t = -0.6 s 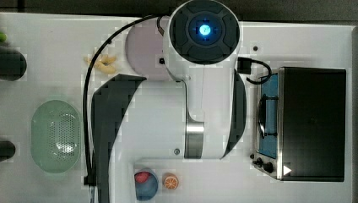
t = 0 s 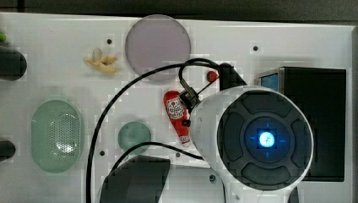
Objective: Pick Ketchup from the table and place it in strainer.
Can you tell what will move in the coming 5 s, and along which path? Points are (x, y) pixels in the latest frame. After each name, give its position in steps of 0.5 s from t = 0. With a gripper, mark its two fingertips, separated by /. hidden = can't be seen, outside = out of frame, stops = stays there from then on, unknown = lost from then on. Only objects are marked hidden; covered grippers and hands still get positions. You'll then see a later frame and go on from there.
red ketchup bottle: (177, 115) hidden hidden hidden (177, 115) (177, 115) (177, 114) (181, 113) (180, 108) (138, 114) (96, 120)
gripper: (218, 137)/(192, 105) (201, 118)/(170, 102) (194, 115)/(165, 114) (194, 109)/(168, 114) (192, 118)/(169, 122) (186, 115)/(164, 120) (185, 114)/(169, 117) (194, 113)/(176, 117) (201, 105)/(178, 109) (155, 112)/(132, 114) (94, 123)/(72, 126)

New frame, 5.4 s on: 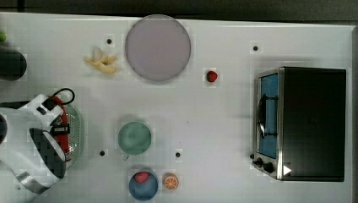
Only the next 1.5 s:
red ketchup bottle: (59, 126) (61, 130) (63, 134) (63, 135)
gripper: (63, 129)/(42, 131) (59, 131)/(39, 130) (67, 133)/(40, 130) (70, 127)/(41, 121)

